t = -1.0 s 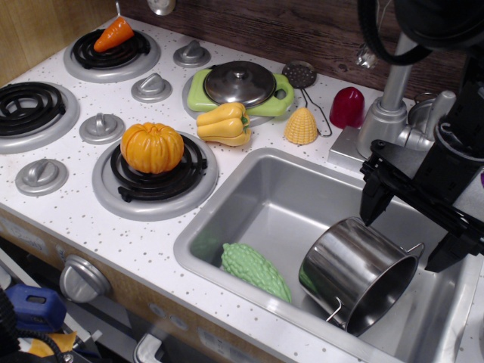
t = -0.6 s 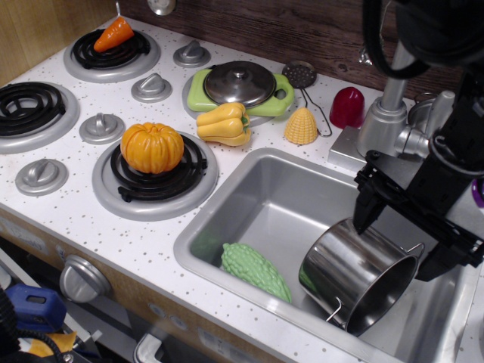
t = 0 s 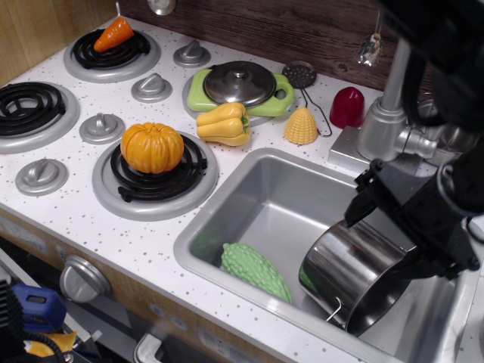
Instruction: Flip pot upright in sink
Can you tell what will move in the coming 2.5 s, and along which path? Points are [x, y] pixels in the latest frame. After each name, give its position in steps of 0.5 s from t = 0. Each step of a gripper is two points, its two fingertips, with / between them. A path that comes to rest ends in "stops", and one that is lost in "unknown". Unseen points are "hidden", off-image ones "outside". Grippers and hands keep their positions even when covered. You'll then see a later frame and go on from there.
stainless steel pot: [358, 275] [356, 275] [353, 275] [354, 271] [369, 271] [352, 270]
black robot gripper: [347, 225]/[393, 274] [338, 230]/[377, 272] [329, 234]/[360, 270] [320, 235]/[340, 256] [315, 234]/[326, 246] [310, 231]/[324, 249]

